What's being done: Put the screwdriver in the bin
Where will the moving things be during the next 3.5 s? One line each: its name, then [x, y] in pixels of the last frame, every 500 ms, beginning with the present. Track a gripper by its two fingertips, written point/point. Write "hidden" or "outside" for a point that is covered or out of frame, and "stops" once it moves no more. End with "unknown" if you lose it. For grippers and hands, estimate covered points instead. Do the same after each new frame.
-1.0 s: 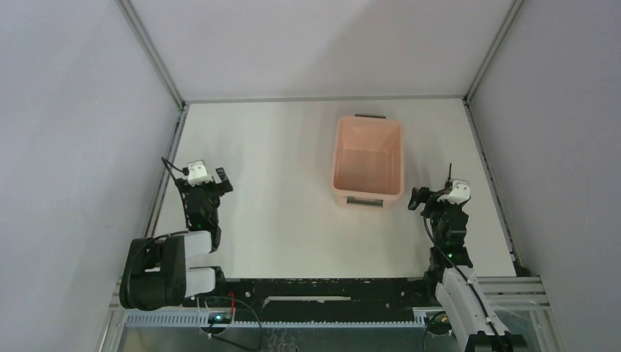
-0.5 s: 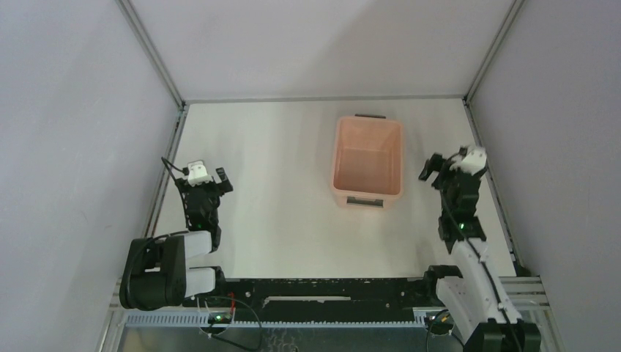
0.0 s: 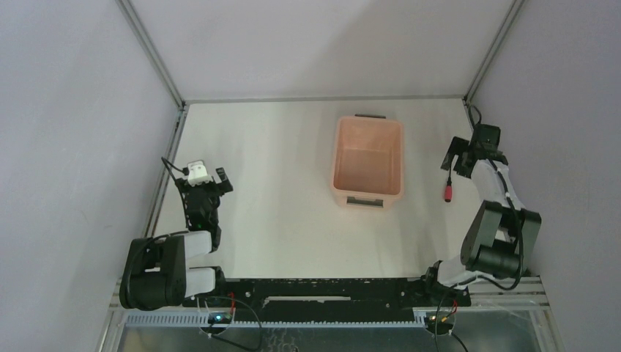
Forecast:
red-handled screwdriver: [448, 187] [448, 187] [445, 178] [397, 147] [363, 169] [355, 176] stops
right gripper: [443, 168]/[458, 174] [438, 188]/[457, 192] [442, 178]/[449, 180] [393, 146]/[400, 148] [359, 169]/[366, 170] [343, 170]/[371, 171] [401, 159]/[421, 164] [438, 161]/[454, 168]

